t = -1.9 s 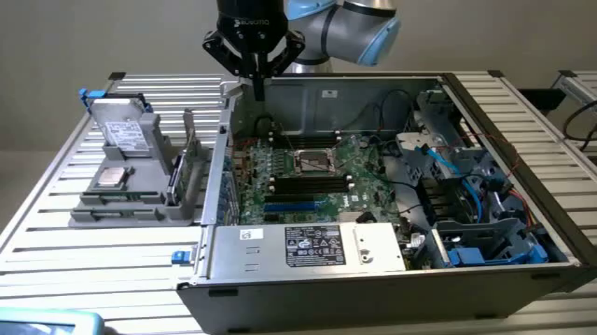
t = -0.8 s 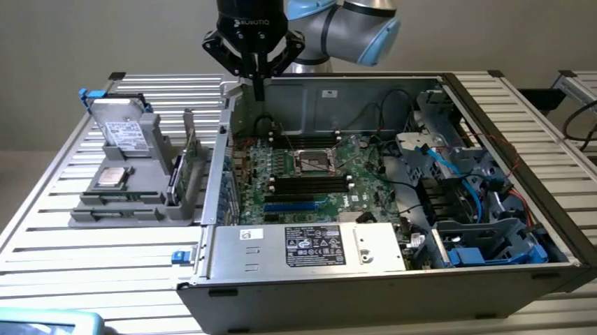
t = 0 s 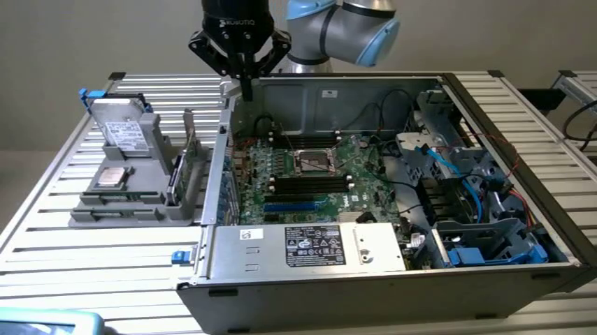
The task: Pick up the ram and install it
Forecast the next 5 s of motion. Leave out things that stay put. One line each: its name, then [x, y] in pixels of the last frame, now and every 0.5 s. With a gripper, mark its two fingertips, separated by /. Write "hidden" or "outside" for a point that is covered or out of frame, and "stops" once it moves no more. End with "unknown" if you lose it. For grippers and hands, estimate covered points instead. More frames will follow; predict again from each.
gripper: [247, 98]/[247, 98] [232, 98]/[231, 98] [217, 98]/[216, 98] [202, 100]/[202, 100] [187, 101]/[186, 101] [172, 101]/[172, 101] [155, 102]/[154, 102] [140, 106]/[139, 106] [126, 109]/[126, 109] [122, 112]/[121, 112] [121, 114]/[121, 114]

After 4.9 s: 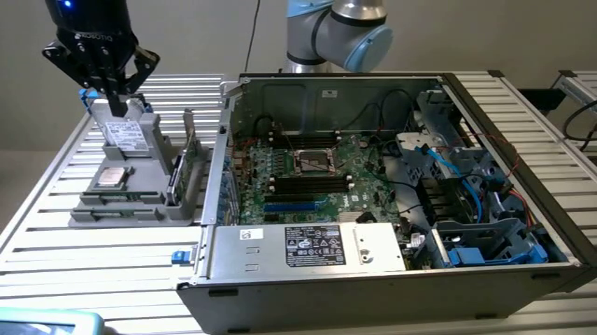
gripper: [121, 113]/[120, 113] [122, 117]/[121, 117] [122, 120]/[121, 120] [118, 125]/[118, 125] [107, 130]/[106, 130] [103, 135]/[102, 135] [104, 138]/[104, 138] [98, 141]/[98, 141] [98, 144]/[97, 144] [100, 146]/[100, 146] [103, 148]/[102, 148]

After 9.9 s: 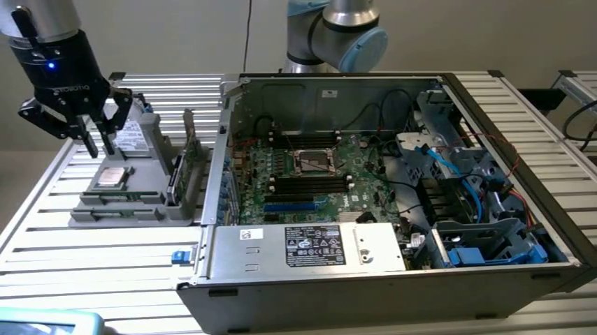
gripper: [111, 152]/[96, 154] [112, 152]/[97, 155] [113, 152]/[98, 157] [114, 153]/[100, 158] [115, 153]/[101, 159] stops

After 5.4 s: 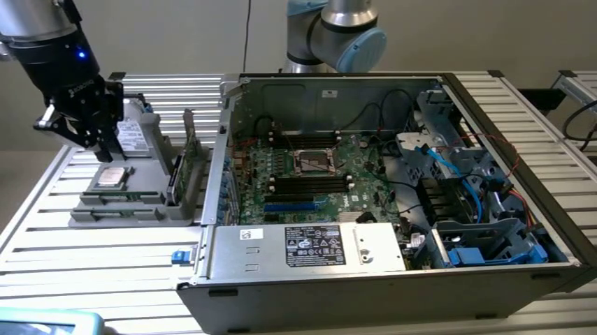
gripper: [116, 153]/[106, 161] [118, 150]/[109, 158] [119, 145]/[112, 154] [119, 144]/[112, 153] [107, 144]/[100, 152] [96, 144]/[88, 153] [92, 144]/[85, 153] [88, 148]/[81, 158] [85, 156]/[78, 166] [82, 169]/[75, 179] [93, 177]/[86, 187]

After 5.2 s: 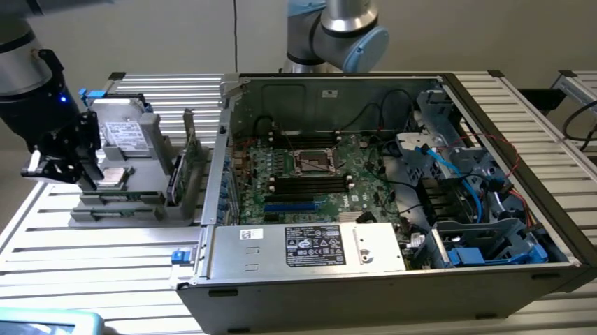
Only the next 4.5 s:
gripper: [96, 179]/[90, 189] [98, 186]/[91, 196] [100, 189]/[94, 199] [108, 192]/[102, 202] [109, 195]/[105, 205] [112, 198]/[107, 208] [114, 201]/[109, 211] [116, 203]/[111, 213] stops

